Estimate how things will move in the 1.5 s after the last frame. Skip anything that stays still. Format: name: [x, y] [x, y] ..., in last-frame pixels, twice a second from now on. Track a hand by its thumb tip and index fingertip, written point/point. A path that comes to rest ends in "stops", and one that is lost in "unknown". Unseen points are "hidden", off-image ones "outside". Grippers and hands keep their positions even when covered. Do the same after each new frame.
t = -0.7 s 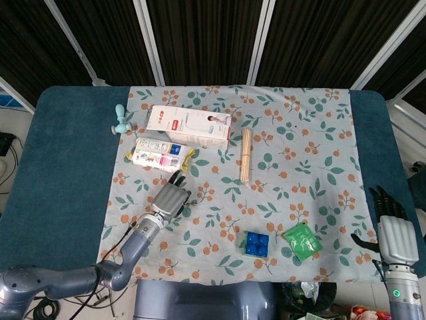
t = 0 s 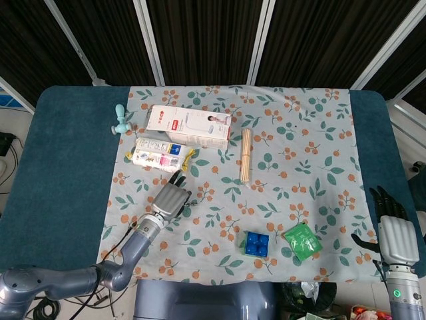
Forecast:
small metal chain: [189, 204] [189, 204] [190, 203] [196, 195]
left hand: [184, 205]/[186, 201] [184, 205]/[186, 201] [185, 205]/[186, 201] [191, 196]/[192, 193]

